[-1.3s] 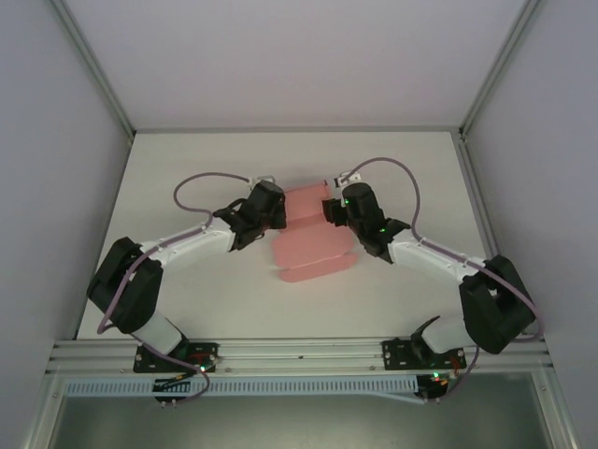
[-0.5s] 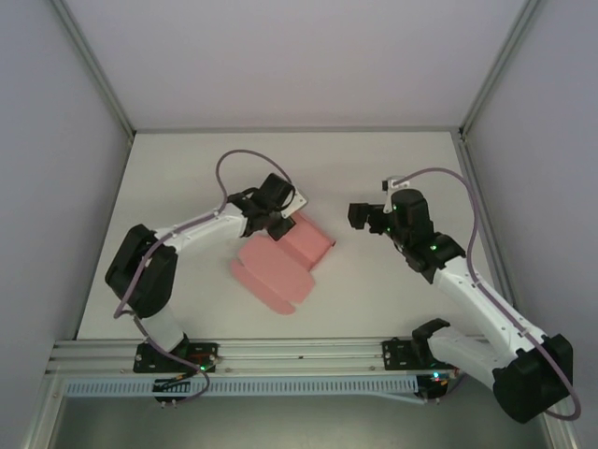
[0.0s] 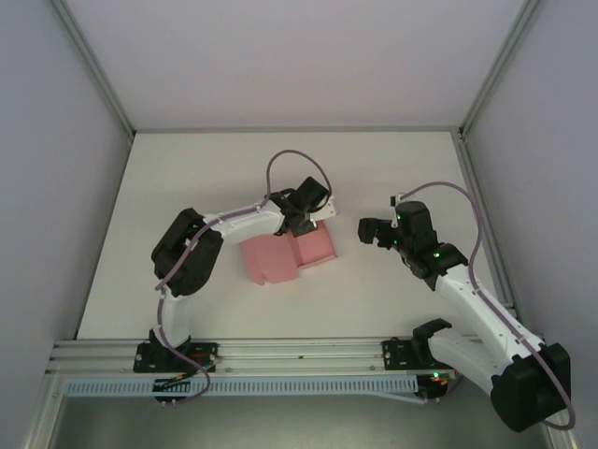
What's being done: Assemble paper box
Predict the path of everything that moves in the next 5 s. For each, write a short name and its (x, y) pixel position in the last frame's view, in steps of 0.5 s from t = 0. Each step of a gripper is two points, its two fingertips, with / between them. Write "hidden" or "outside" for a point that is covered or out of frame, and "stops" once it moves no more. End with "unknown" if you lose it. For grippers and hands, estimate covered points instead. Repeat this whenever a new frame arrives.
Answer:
pink paper box: (289, 251) (291, 247) (293, 243) (294, 240) (301, 239) (306, 238) (303, 238) (300, 238) (300, 238) (298, 214) (295, 212)
robot's left gripper: (306, 214)/(306, 214) (307, 211)/(310, 227) (275, 174)/(302, 199) (223, 227)/(234, 226) (279, 235)/(281, 235) (289, 234)/(290, 234) (292, 230)/(292, 230) (256, 208)/(276, 209) (204, 213)/(237, 208) (199, 220)/(232, 215) (221, 209)/(252, 211)
robot's right gripper: (365, 220)/(398, 222) (370, 224)/(403, 227) (365, 228)/(395, 231) (355, 220)/(361, 220) (332, 228)/(334, 228) (324, 227)/(326, 227) (324, 226)/(326, 226) (342, 240)/(361, 239) (310, 212)/(329, 204) (322, 215)/(322, 215) (316, 233)/(326, 233)

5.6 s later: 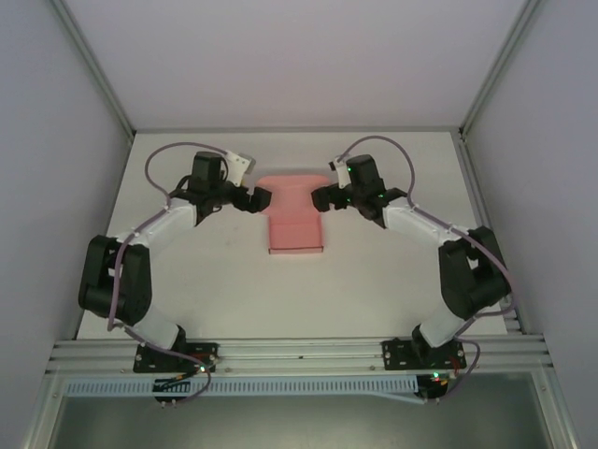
pink paper box: (294, 213) (293, 212) (293, 213) (295, 205) (300, 212) (299, 221) (301, 224) (304, 228) (303, 233) stops
robot's left gripper: (245, 181)/(270, 192) (263, 194)/(268, 197) (269, 194)/(269, 194) (273, 183)/(273, 183) (276, 196)/(276, 196) (279, 204)/(279, 204) (282, 209)/(282, 209) (282, 231)/(291, 233) (254, 237)/(284, 242) (240, 206)/(273, 207) (250, 216)/(280, 213)
robot's right gripper: (316, 192)/(345, 181) (316, 192)/(322, 188) (318, 194)/(319, 194) (320, 188)/(321, 188) (321, 196)/(323, 196) (322, 207)/(324, 207) (326, 212)/(328, 213) (328, 229)/(331, 228) (322, 230)/(339, 229) (317, 231)/(349, 222) (314, 195)/(345, 193)

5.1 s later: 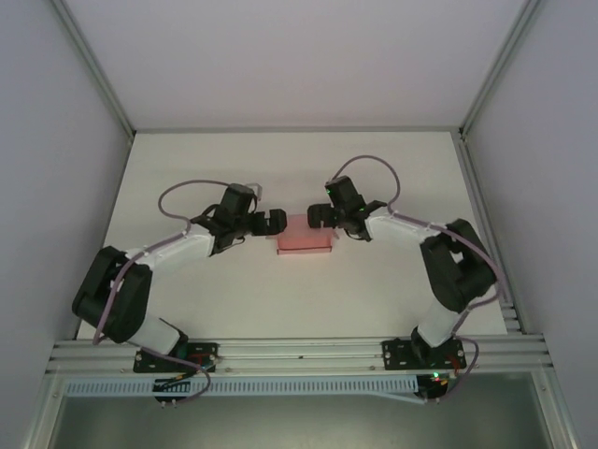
pink paper box: (304, 234) (302, 238) (299, 235) (296, 235) (292, 234) (303, 226) (327, 217) (328, 225) (326, 228) (320, 229) (306, 224)
robot's left gripper: (254, 219)/(283, 216) (269, 235)/(285, 233) (275, 231)/(279, 229) (269, 235)/(271, 234) (269, 233)/(272, 231) (256, 191)/(278, 195) (299, 209)/(317, 242) (302, 213)/(316, 247) (309, 221)/(316, 239) (308, 233)/(313, 248) (288, 226)/(295, 238)
robot's right gripper: (313, 211)/(342, 209) (311, 220)/(335, 221) (312, 219)/(340, 221) (312, 221)/(333, 229) (306, 223)/(313, 227) (317, 215)/(323, 219) (343, 207)/(349, 216) (343, 217)/(348, 227) (345, 217)/(351, 231) (355, 185)/(370, 201) (349, 189)/(370, 193)

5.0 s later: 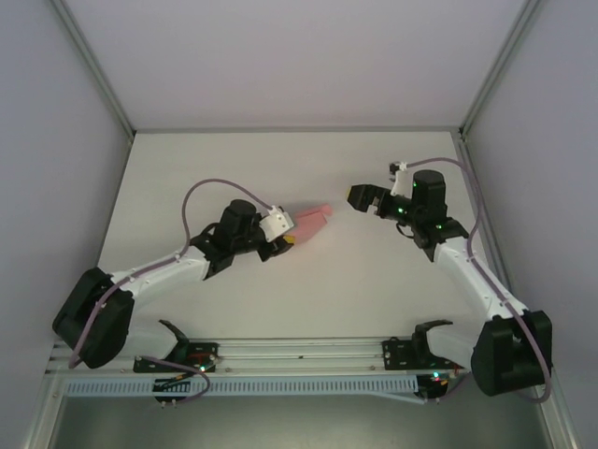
robot's left gripper: (288, 226)/(295, 237) (295, 223)/(301, 235) (299, 222)/(305, 233) (299, 221)/(305, 232) (297, 228)/(303, 240) (285, 226)/(299, 247) (272, 211)/(291, 227) (272, 208)/(282, 213) (280, 212)/(280, 212) stops
robot's right gripper: (349, 189)/(370, 192) (323, 205)/(337, 198) (332, 209)/(343, 202) (338, 200)/(338, 200) (338, 203)/(339, 203) (340, 204)/(341, 204) (337, 207)/(337, 207) (333, 208)/(334, 208) (332, 209)/(332, 208) (330, 211)/(330, 211) (328, 212)/(328, 212)

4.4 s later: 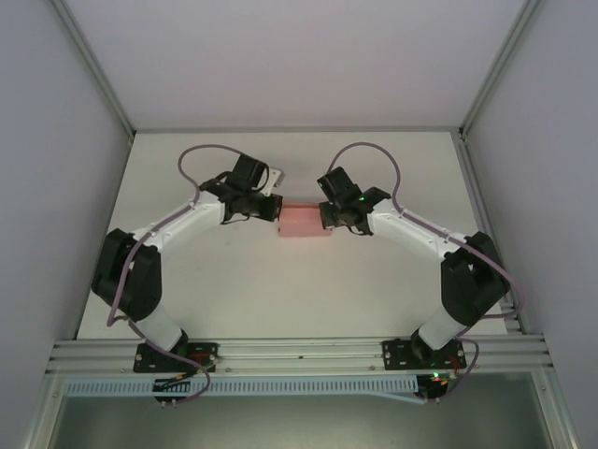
robot's left gripper: (281, 208)/(281, 208) (279, 208)/(279, 208) (280, 212)/(280, 212) (281, 211)/(281, 211) (285, 214)/(285, 214) (284, 216)/(286, 216) (271, 224)/(290, 231) (260, 208)/(287, 208) (278, 220)/(284, 220) (281, 216)/(282, 216) (276, 210)/(287, 212)
robot's right gripper: (331, 211)/(331, 211) (328, 211)/(328, 211) (328, 213)/(328, 213) (323, 215)/(331, 214) (318, 202)/(343, 202) (328, 211)/(342, 214) (330, 212)/(334, 214) (329, 211)/(331, 212) (329, 211)/(330, 211) (329, 208)/(330, 208) (327, 205)/(331, 205)

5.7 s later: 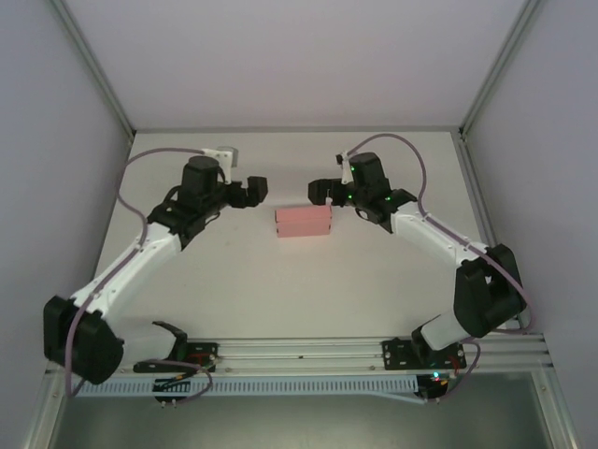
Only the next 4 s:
robot's left gripper: (230, 178)/(262, 179) (208, 197)/(242, 195) (205, 200)/(240, 198) (205, 200)/(239, 198) (201, 202)/(236, 200) (199, 203)/(233, 201) (163, 213)/(199, 207) (158, 214)/(192, 209) (165, 207)/(198, 205)
robot's right gripper: (312, 186)/(341, 183) (289, 208)/(297, 177) (294, 228)/(292, 202) (299, 218)/(298, 207) (304, 227)/(304, 212) (304, 248)/(306, 213) (377, 206)/(412, 193) (393, 214)/(425, 214) (399, 203)/(431, 206)

